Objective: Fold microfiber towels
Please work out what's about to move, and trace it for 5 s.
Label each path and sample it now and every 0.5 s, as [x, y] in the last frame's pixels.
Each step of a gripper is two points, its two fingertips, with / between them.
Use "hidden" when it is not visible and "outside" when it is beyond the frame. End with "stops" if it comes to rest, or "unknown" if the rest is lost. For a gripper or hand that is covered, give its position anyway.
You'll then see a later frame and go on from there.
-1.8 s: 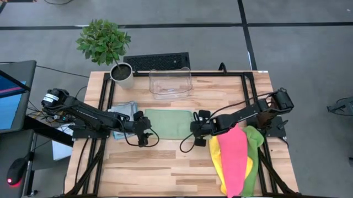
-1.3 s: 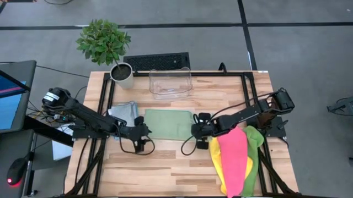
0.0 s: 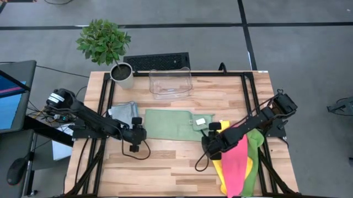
light green microfiber towel: [178, 125] [178, 125] [179, 123] [181, 121] [181, 126] [181, 131] [180, 142] [179, 146] [178, 146] stops
robot's left gripper: [146, 133]/[145, 138] [147, 133]/[146, 136] [145, 128]/[145, 128] [143, 112]/[143, 112] [142, 95]/[142, 95] [142, 124]/[142, 125] [147, 144]/[147, 144] [145, 151]/[145, 151] [145, 150]/[145, 156] [154, 149]/[155, 157] [159, 148]/[160, 154]
robot's right gripper: [208, 144]/[208, 137] [210, 140]/[210, 139] [212, 136]/[212, 136] [218, 116]/[218, 116] [215, 100]/[215, 100] [212, 130]/[212, 130] [209, 155]/[209, 155] [207, 164]/[207, 164] [208, 167]/[208, 166] [209, 167]/[209, 167] [192, 163]/[192, 163]

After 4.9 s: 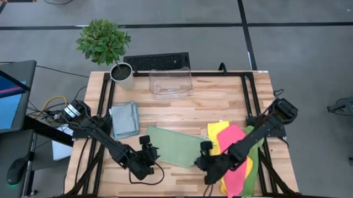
robot's left gripper: [159, 148]/[160, 155] [159, 148]/[160, 154] [159, 148]/[159, 154] [159, 148]/[160, 154] [159, 148]/[160, 154] [159, 147]/[160, 154] [159, 148]/[160, 154] [162, 155]/[162, 156] [163, 152]/[163, 152] [163, 152]/[163, 152] [169, 152]/[169, 152]
robot's right gripper: [195, 164]/[195, 164] [183, 163]/[183, 163] [180, 166]/[180, 166] [178, 167]/[178, 167] [178, 167]/[178, 167] [177, 167]/[176, 166] [177, 172]/[177, 171] [177, 171]/[176, 171] [176, 169]/[175, 167] [175, 166]/[172, 159] [199, 166]/[197, 159]

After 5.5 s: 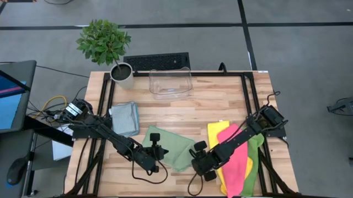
robot's left gripper: [168, 151]/[168, 151] [168, 151]/[168, 151] [167, 150]/[167, 150] [167, 150]/[167, 150] [168, 151]/[168, 151] [174, 159]/[174, 159] [173, 158]/[173, 158] [172, 158]/[172, 158] [168, 155]/[168, 155] [164, 158]/[164, 158] [165, 160]/[165, 160]
robot's right gripper: [199, 165]/[197, 158] [196, 159]/[196, 158] [189, 153]/[189, 153] [182, 145]/[181, 143] [176, 142]/[175, 138] [189, 156]/[188, 151] [184, 151]/[183, 146] [173, 137]/[173, 132] [178, 145]/[178, 141] [180, 144]/[180, 140] [176, 164]/[176, 159]

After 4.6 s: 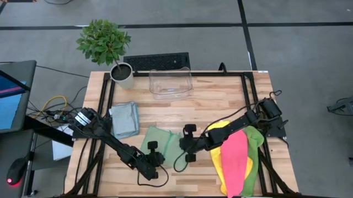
robot's left gripper: [164, 159]/[164, 159] [165, 159]/[165, 159] [165, 156]/[165, 156] [147, 150]/[147, 151] [140, 150]/[142, 156] [142, 153]/[143, 157] [146, 154]/[146, 154] [147, 154]/[147, 154] [153, 155]/[153, 155] stops
robot's right gripper: [180, 145]/[180, 141] [176, 166]/[176, 161] [178, 167]/[178, 163] [179, 167]/[179, 163] [179, 167]/[178, 163] [178, 167]/[178, 162] [172, 168]/[171, 163] [169, 165]/[169, 160] [167, 167]/[167, 162] [164, 164]/[164, 159] [165, 164]/[165, 160]

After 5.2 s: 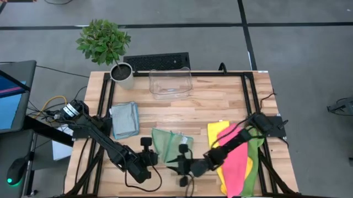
light green microfiber towel: [172, 148] [173, 150] [176, 151] stops
robot's left gripper: [159, 154]/[159, 155] [167, 159]/[167, 160] [174, 160]/[174, 160] [177, 165]/[177, 165] [178, 168]/[178, 168] [179, 167]/[178, 168] [179, 164]/[179, 165] [181, 159]/[180, 166] [160, 156]/[160, 160] [157, 147]/[157, 151] [167, 146]/[167, 149]
robot's right gripper: [166, 166]/[166, 161] [179, 169]/[180, 164] stops

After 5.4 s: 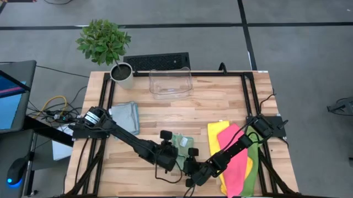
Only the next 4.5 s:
robot's left gripper: [174, 145]/[173, 145] [182, 145]/[182, 146] [186, 144]/[186, 145] [188, 144]/[188, 145] [189, 145]/[188, 146] [189, 144]/[188, 149] [187, 146]/[186, 154] [182, 154]/[183, 160] [181, 150]/[182, 155] [176, 151]/[176, 155]
robot's right gripper: [178, 168]/[179, 163] [180, 169]/[180, 165] [192, 169]/[193, 164] [184, 168]/[184, 163] [183, 167]/[184, 162] [186, 166]/[187, 162] [192, 157]/[194, 152] [196, 146]/[198, 143] [192, 152]/[193, 148] [179, 171]/[180, 166]

